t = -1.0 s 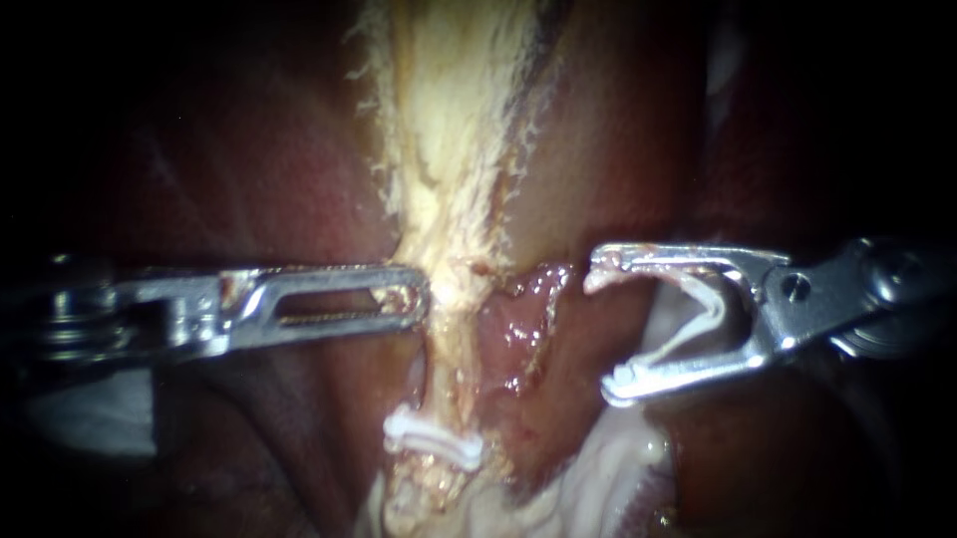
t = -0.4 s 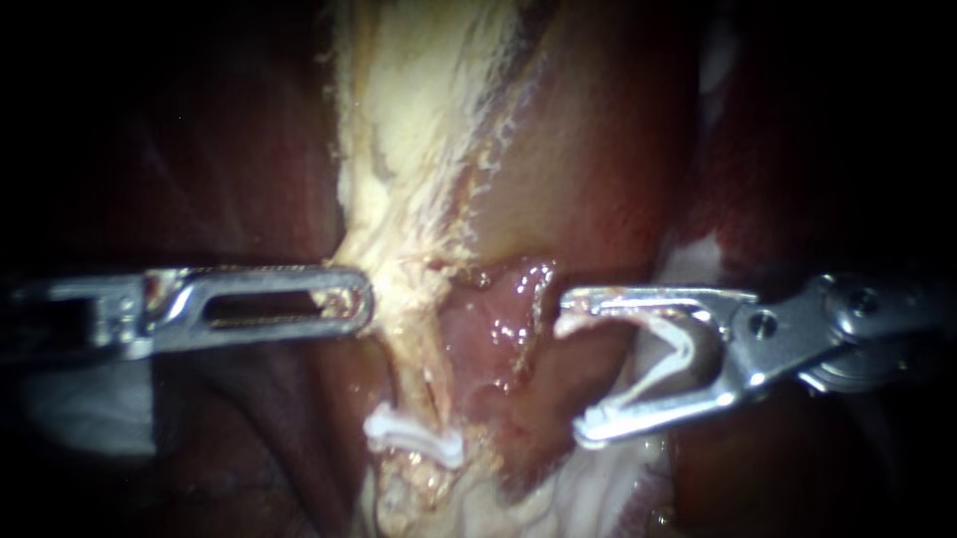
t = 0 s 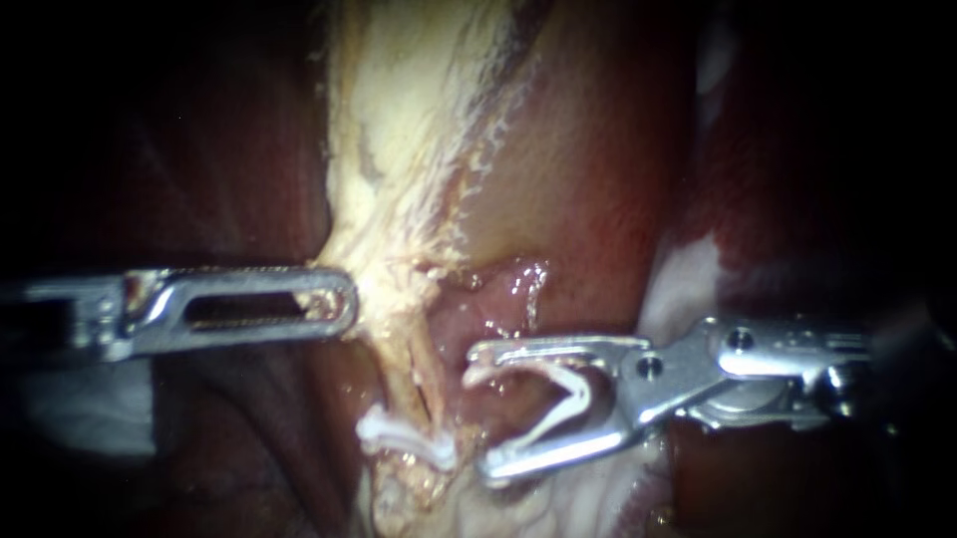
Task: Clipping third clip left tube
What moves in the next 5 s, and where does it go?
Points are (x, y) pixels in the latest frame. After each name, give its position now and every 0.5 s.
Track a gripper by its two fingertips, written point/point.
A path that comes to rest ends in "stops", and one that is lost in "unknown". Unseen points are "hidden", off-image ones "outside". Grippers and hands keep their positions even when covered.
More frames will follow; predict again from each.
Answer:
white surgical clip: (538, 405) (462, 408) (443, 395) (435, 389) (407, 415) (404, 422) (429, 391) (420, 398) (418, 428) (377, 456) (374, 415)
white surgical clip: (407, 439) (399, 436) (390, 435) (384, 438) (371, 442) (367, 445) (380, 436) (385, 438) (388, 448) (379, 460) (384, 444)
left gripper: (357, 302)/(348, 291) (354, 303)/(345, 293) (357, 317)/(348, 306) (356, 321)/(347, 311) (350, 314)/(341, 303) stops
right gripper: (468, 356)/(484, 472) (407, 365)/(417, 466) (398, 350)/(398, 453) (393, 344)/(386, 447) (368, 368)/(360, 472) (368, 376)/(360, 482) (385, 347)/(384, 448) (376, 357)/(372, 457) (368, 386)/(379, 494) (319, 419)/(344, 521) (312, 377)/(336, 479)

